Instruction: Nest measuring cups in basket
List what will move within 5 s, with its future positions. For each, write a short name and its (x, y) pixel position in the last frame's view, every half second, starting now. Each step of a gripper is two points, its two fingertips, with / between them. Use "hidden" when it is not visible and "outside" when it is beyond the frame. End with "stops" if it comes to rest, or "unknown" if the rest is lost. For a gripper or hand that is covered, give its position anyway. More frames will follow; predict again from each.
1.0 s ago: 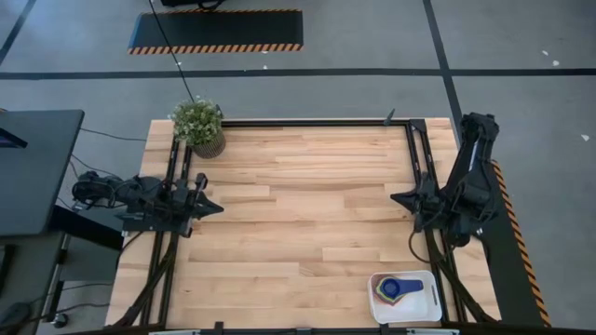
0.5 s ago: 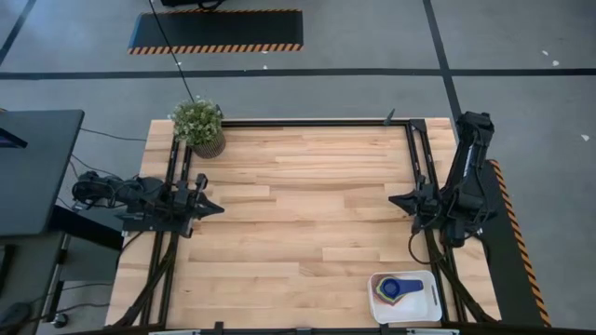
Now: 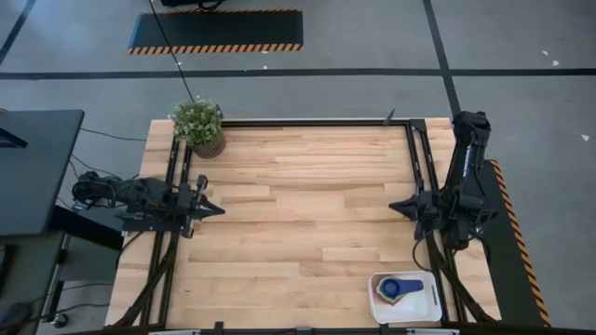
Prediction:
robot's right gripper: (389, 205)/(389, 205) (391, 216)/(391, 216) (391, 217)/(391, 217) (391, 201)/(391, 200) (389, 195)/(389, 194) (390, 180)/(391, 179) (391, 171)/(392, 170) (392, 162)/(393, 161) (402, 151)/(403, 150) (384, 176)/(385, 175) (375, 185)/(375, 184)

